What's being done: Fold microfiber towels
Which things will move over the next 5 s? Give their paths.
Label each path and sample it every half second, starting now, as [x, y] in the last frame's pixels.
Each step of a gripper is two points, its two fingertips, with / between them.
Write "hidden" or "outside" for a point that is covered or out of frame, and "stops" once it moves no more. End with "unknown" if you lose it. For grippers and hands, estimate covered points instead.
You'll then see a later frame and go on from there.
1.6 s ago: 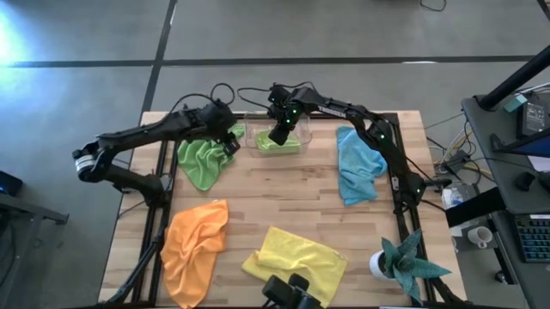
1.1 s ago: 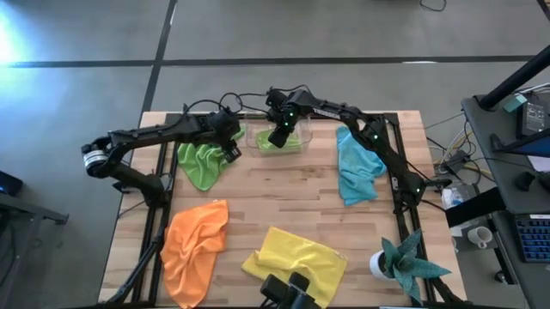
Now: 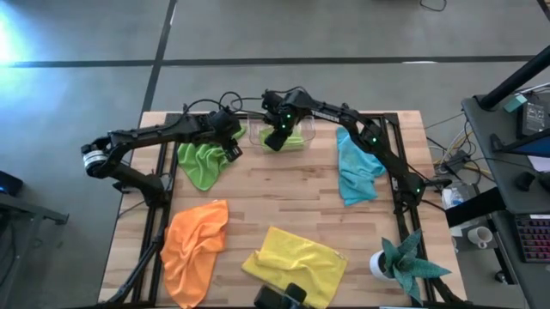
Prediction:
robot's left gripper: [231, 135]/[235, 141] [231, 134]/[235, 141] [231, 135]/[235, 141] [227, 146]/[231, 152] [222, 166]/[225, 173] [234, 187]/[235, 194] [251, 193]/[252, 201] [263, 193]/[265, 204] [270, 211]/[271, 221] [270, 221]/[274, 230] [272, 229]/[275, 238]
robot's right gripper: [278, 144]/[278, 144] [276, 149]/[276, 149] [272, 141]/[272, 141] [283, 128]/[283, 128] [289, 160]/[289, 160] [304, 206]/[304, 206] [321, 225]/[321, 225] [339, 224]/[339, 224] [342, 237]/[342, 234] [343, 239]/[343, 235] [345, 241]/[345, 237]

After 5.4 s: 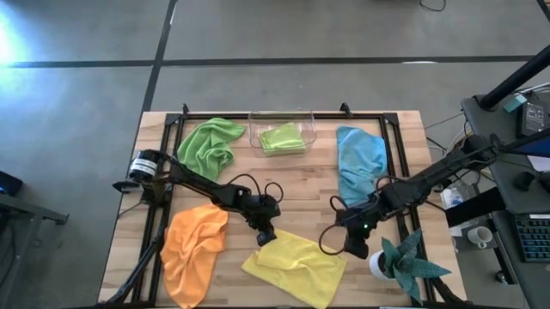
yellow microfiber towel: [297, 265] [297, 265] [297, 266] [297, 266] [297, 266] [295, 260] [289, 234] [287, 213] [286, 203] [286, 212] [284, 231]
robot's left gripper: [275, 233]/[277, 238] [278, 235]/[278, 235] [279, 233]/[279, 233] [279, 233]/[279, 233] [278, 233]/[278, 233] [279, 225]/[279, 225] [269, 205]/[269, 205] [261, 195]/[261, 195] [255, 188]/[255, 188] [253, 201]/[253, 201] [245, 228]/[245, 228]
robot's right gripper: [345, 252]/[345, 247] [347, 259]/[348, 253] [343, 261]/[346, 255] [341, 267]/[343, 263] [342, 264]/[342, 264] [344, 252]/[344, 252] [337, 226]/[337, 226] [330, 212]/[330, 212] [326, 201]/[326, 200] [329, 214]/[329, 214] [335, 243]/[335, 243]

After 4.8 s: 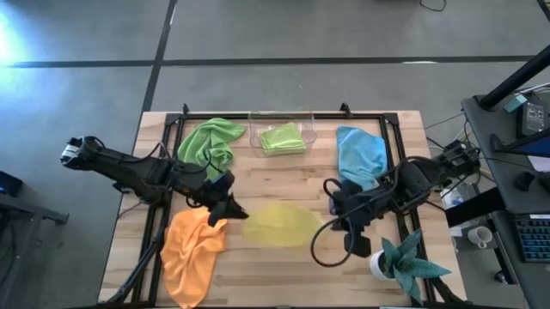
yellow microfiber towel: [284, 225] [284, 240] [282, 231] [281, 221] [280, 215] [281, 213] [282, 208] [282, 209] [281, 214] stops
robot's left gripper: [248, 218]/[248, 218] [250, 219]/[250, 219] [250, 182]/[250, 182] [257, 183]/[257, 183] [249, 191]/[249, 191] [251, 188]/[251, 188] [253, 177]/[253, 177] [247, 186]/[247, 186] [246, 198]/[246, 198] [244, 213]/[244, 213] [245, 216]/[245, 216]
robot's right gripper: [334, 231]/[334, 230] [328, 230]/[328, 230] [317, 189]/[317, 189] [314, 187]/[314, 187] [319, 210]/[319, 210] [322, 200]/[322, 200] [320, 176]/[320, 176] [324, 183]/[324, 183] [321, 201]/[321, 201] [322, 211]/[322, 211] [322, 220]/[322, 220]

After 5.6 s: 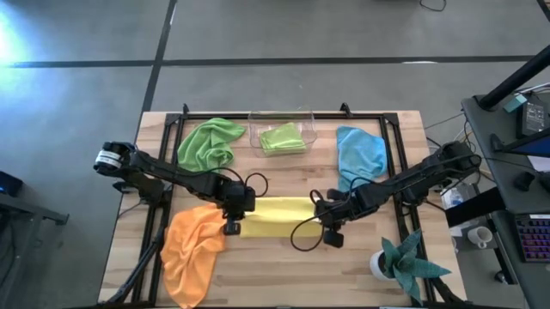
yellow microfiber towel: [281, 217] [281, 217] [281, 217] [281, 217] [278, 216] [279, 207] [281, 201] stops
robot's left gripper: [244, 217]/[244, 218] [245, 215]/[244, 220] [247, 214]/[247, 219] [246, 191]/[246, 197] [241, 188]/[241, 194] [246, 186]/[247, 191] [246, 179]/[247, 185] [240, 180]/[241, 186] [238, 182]/[239, 187] [236, 182]/[237, 188] [233, 184]/[234, 189]
robot's right gripper: [321, 225]/[321, 225] [321, 229]/[321, 226] [317, 232]/[319, 227] [312, 229]/[314, 226] [310, 229]/[310, 229] [315, 203]/[316, 202] [313, 195]/[313, 195] [311, 199]/[311, 199] [273, 207]/[273, 207] [262, 221]/[262, 221] [288, 235]/[288, 235]

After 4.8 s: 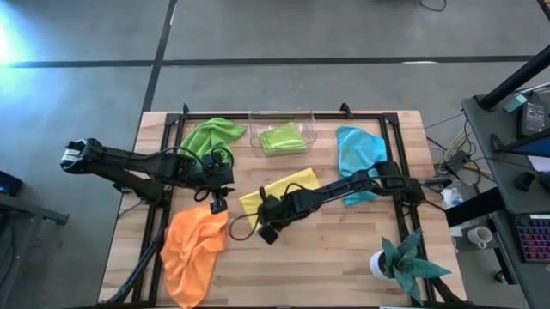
yellow microfiber towel: [282, 201] [282, 201] [282, 201] [284, 205] [295, 223] [300, 222] [303, 215] stops
robot's left gripper: [234, 183]/[235, 189] [233, 184]/[234, 189] [233, 185]/[235, 190] [233, 185]/[234, 191] [229, 191]/[230, 197] [229, 197]/[230, 202] [229, 197]/[231, 205] [255, 215]/[252, 226] [268, 224]/[264, 234] [274, 232]/[268, 242] [278, 230]/[272, 239]
robot's right gripper: [274, 225]/[274, 224] [280, 239]/[281, 239] [266, 218]/[267, 218] [275, 224]/[275, 223] [298, 250]/[298, 250] [310, 234]/[310, 234] [314, 246]/[314, 246] [324, 259]/[324, 259] [321, 256]/[321, 256] [316, 255]/[316, 254] [315, 255]/[315, 255]

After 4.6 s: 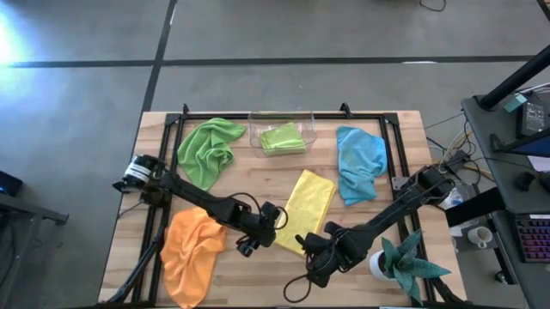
yellow microfiber towel: [304, 213] [304, 213] [305, 213] [305, 213] [305, 213] [304, 213] [304, 213] [303, 213] [302, 213] [301, 216] [294, 228]
robot's left gripper: [275, 232]/[268, 242] [280, 231]/[273, 239] [281, 233]/[274, 241] [280, 235]/[276, 240] [278, 238]/[278, 238] [278, 236]/[278, 236] [278, 236]/[278, 236] [277, 236]/[277, 236] [277, 235]/[277, 235] [274, 236]/[274, 236] [266, 240]/[266, 240]
robot's right gripper: [316, 255]/[316, 255] [315, 255]/[315, 255] [314, 255]/[314, 255] [309, 260]/[309, 260] [306, 262]/[306, 262] [305, 261]/[305, 261] [303, 262]/[305, 256] [299, 264]/[301, 254] [299, 259]/[301, 252] [300, 261]/[300, 260] [296, 271]/[296, 271]

